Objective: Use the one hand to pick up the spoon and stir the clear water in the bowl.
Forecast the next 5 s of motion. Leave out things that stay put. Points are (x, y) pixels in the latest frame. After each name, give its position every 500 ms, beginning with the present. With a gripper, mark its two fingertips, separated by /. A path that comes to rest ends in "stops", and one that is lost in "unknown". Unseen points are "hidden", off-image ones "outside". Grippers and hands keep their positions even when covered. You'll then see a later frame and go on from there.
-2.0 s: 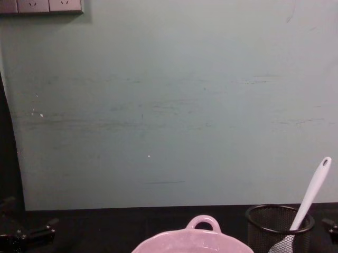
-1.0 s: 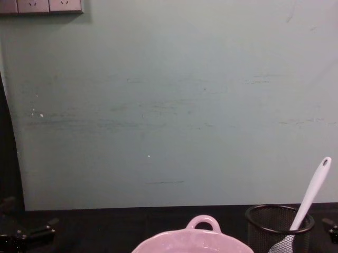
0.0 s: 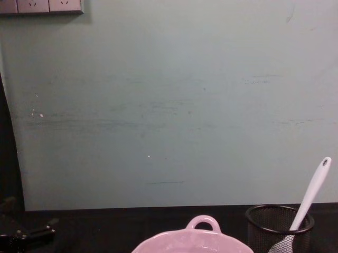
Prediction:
white spatula spoon: (299, 218) (299, 218) (299, 218) (299, 218) (299, 218) (299, 218) (303, 205) (294, 175) (287, 137) (287, 129) (287, 131)
robot's right gripper: outside (322, 204)/outside (302, 177)/(336, 184) (302, 162)/(335, 175) (303, 159)/(330, 172) (311, 160)/(323, 165) (315, 153)/(319, 154) (287, 108)/(291, 107) (272, 69)/(276, 68) (273, 62)/(277, 61) (273, 63)/(277, 62)

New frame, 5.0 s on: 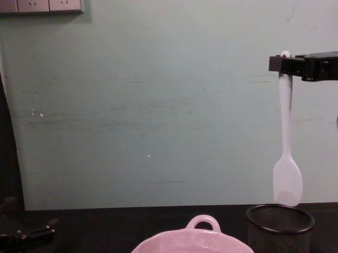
white spatula spoon: (287, 131) (214, 139) (193, 188) (190, 192) (187, 196) (185, 202) (184, 211) (183, 216) (182, 207) (179, 202) (174, 207)
robot's right gripper: (273, 63)/(277, 62) (204, 67)/(208, 66) (179, 113)/(182, 112) (168, 144)/(172, 142) (156, 134)/(160, 133) (191, 133)/(195, 132) (201, 139)/(205, 138) (163, 145)/(167, 143) (145, 136)/(149, 135) (190, 132)/(194, 131) (207, 136)/(210, 135)

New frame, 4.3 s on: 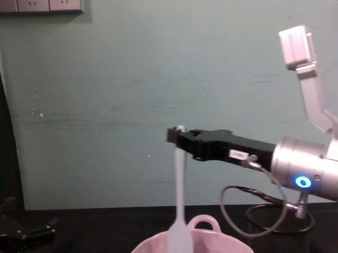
white spatula spoon: (181, 201) (176, 205) (171, 209) (165, 212) (164, 206) (193, 202) (213, 206) (177, 215) (169, 210) (193, 208) (215, 209)
robot's right gripper: (169, 134)/(172, 133) (206, 133)/(209, 132) (193, 142)/(197, 141) (151, 137)/(154, 136) (150, 137)/(153, 135) (189, 134)/(193, 133) (205, 135)/(209, 133) (173, 144)/(177, 143) (154, 141)/(158, 140) (188, 134)/(192, 133) (208, 140)/(212, 139)

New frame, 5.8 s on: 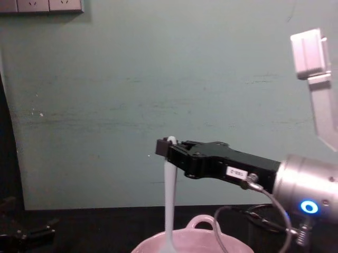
white spatula spoon: (169, 218) (181, 210) (210, 205) (216, 213) (206, 211) (196, 209) (192, 207) (217, 207) (196, 220) (169, 219) (178, 213)
robot's right gripper: (161, 146)/(165, 144) (170, 142)/(174, 141) (203, 138)/(206, 137) (202, 144)/(206, 142) (168, 150)/(172, 148) (152, 145)/(156, 144) (186, 139)/(189, 138) (207, 138)/(210, 137) (186, 147)/(190, 146) (154, 147)/(158, 146) (162, 146)/(165, 145)

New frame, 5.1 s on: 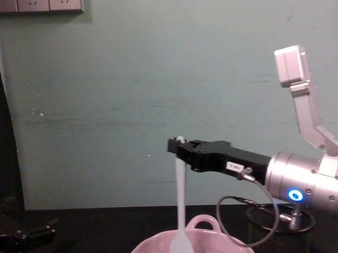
white spatula spoon: (181, 211) (195, 203) (189, 198) (187, 173) (224, 138) (268, 134) (285, 165) (293, 190) (288, 207) (291, 215) (292, 215)
robot's right gripper: (170, 144)/(174, 143) (199, 134)/(202, 133) (179, 129)/(183, 128) (170, 117)/(174, 116) (212, 57)/(216, 56) (272, 59)/(276, 59) (293, 89)/(296, 90) (297, 129)/(300, 130) (291, 144)/(294, 146) (294, 147)/(303, 154) (297, 152)/(319, 167)

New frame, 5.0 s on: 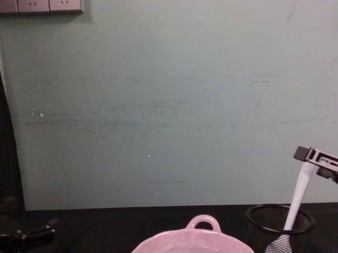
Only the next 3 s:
robot's right gripper: (297, 152)/(319, 167) outside outside (316, 191)/outside (315, 212)/outside (316, 208)/outside (316, 208)/outside

